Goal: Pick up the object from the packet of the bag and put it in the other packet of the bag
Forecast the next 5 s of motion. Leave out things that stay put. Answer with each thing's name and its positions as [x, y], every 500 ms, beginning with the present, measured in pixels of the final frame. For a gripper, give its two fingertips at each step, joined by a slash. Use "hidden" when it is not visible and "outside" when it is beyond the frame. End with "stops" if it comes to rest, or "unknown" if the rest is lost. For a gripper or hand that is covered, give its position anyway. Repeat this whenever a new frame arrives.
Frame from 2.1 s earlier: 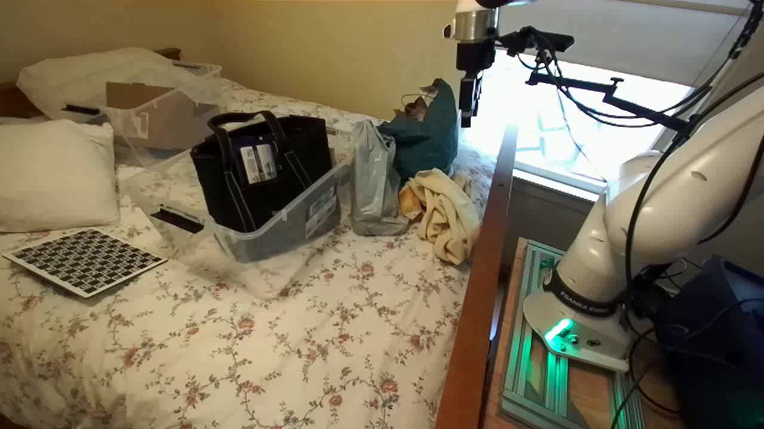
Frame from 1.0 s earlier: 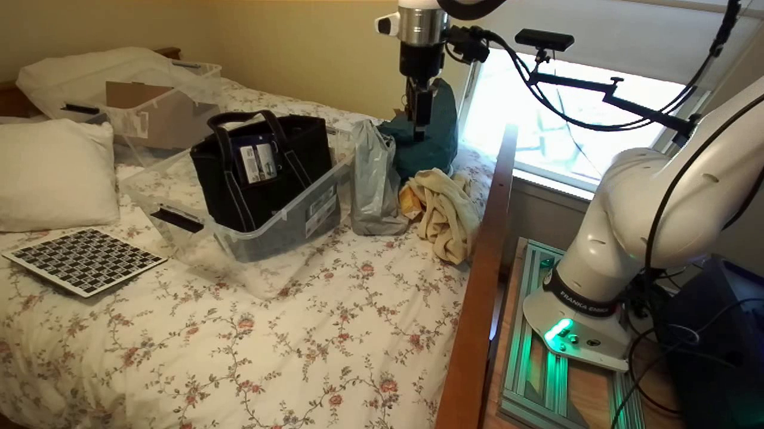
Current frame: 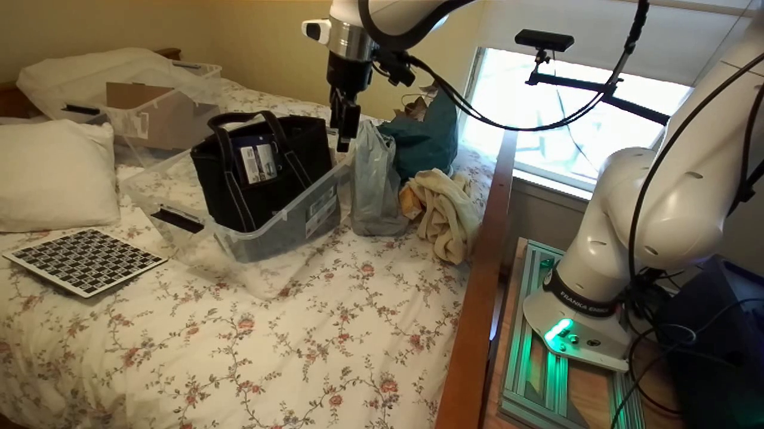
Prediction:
gripper: [335, 127]/[342, 149] [336, 127]/[342, 149] [324, 113]/[334, 136] [300, 112]/[318, 132] [280, 117]/[299, 136] [271, 123]/[290, 141] [265, 125]/[282, 144] [262, 127]/[280, 145] [262, 129]/[280, 146] [258, 136]/[276, 153] [264, 142]/[275, 152]

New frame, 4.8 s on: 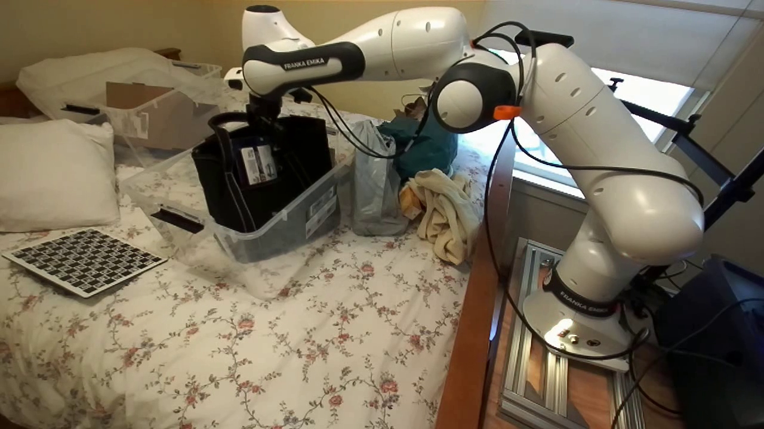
dark blue retail package: [255, 160] [261, 162] [263, 166] [264, 166] [259, 154] [253, 135] [245, 104] [242, 93] [243, 97] [244, 105] [242, 105]
gripper: [260, 141]/[275, 154] [271, 146]/[277, 151] [281, 155]/[287, 157] [278, 154]/[283, 157] [270, 134]/[275, 137] [266, 116]/[270, 119] [256, 83]/[261, 88] [254, 72]/[257, 77] [257, 77]/[260, 82] [258, 89]/[261, 93] [253, 89]/[256, 94]

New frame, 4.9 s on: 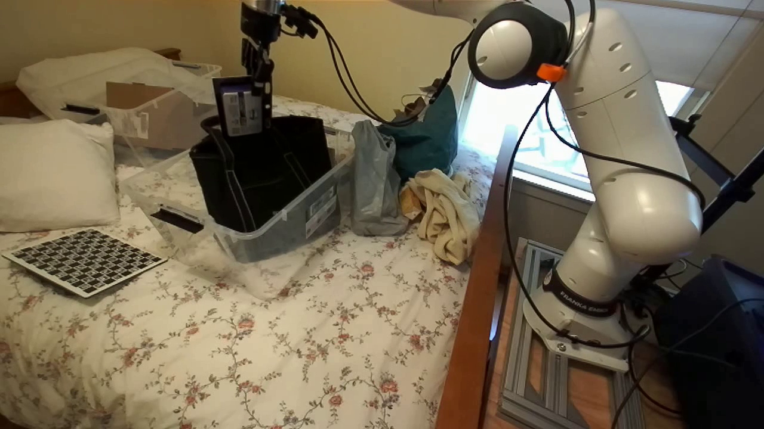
dark blue retail package: [242, 106] [241, 97] [255, 80] [280, 88] [294, 94] [292, 99] [287, 105] [282, 103] [280, 103] [282, 110] [286, 122]
gripper: [254, 89]/[257, 94] [251, 78]/[254, 83] [266, 63]/[268, 68] [293, 71]/[295, 76] [303, 79]/[305, 84] [297, 82]/[299, 87] [290, 88]/[292, 93] [281, 83]/[283, 89] [279, 85]/[282, 90] [281, 92]/[283, 98] [284, 101]/[285, 106]

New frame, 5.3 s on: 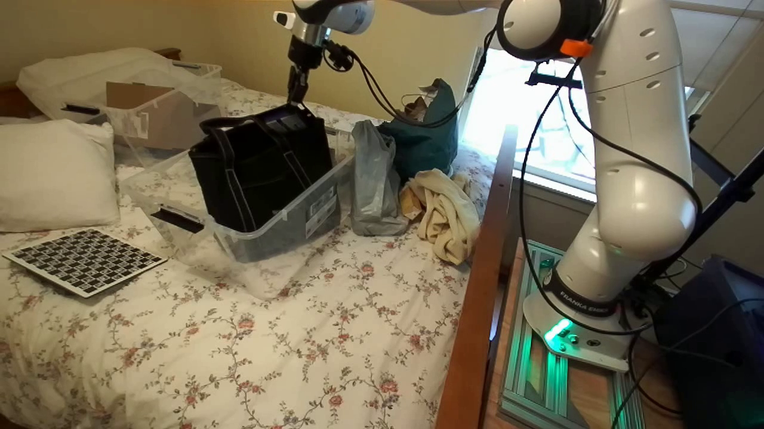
gripper: [291, 109]/[292, 113] [300, 107]/[300, 111] [313, 86]/[312, 92] [315, 84]/[314, 92] [303, 77]/[302, 94] [305, 72]/[304, 95] [300, 74]/[300, 96] [291, 82]/[294, 102] [289, 95]/[291, 109] [292, 106]/[293, 109] [297, 105]/[297, 105]

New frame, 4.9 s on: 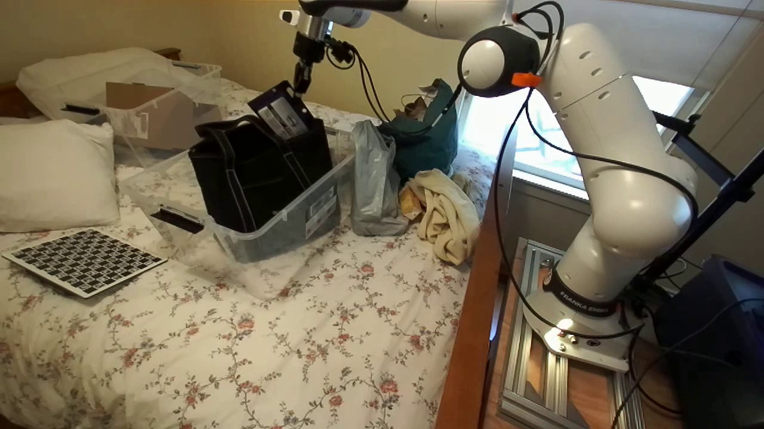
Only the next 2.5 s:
dark blue retail package: [282, 113] [285, 126] [288, 138] [289, 142] hidden hidden
gripper: [297, 104]/[297, 104] [301, 122]/[301, 122] [304, 127]/[305, 128] [303, 107]/[302, 116] [302, 91]/[294, 105] unknown

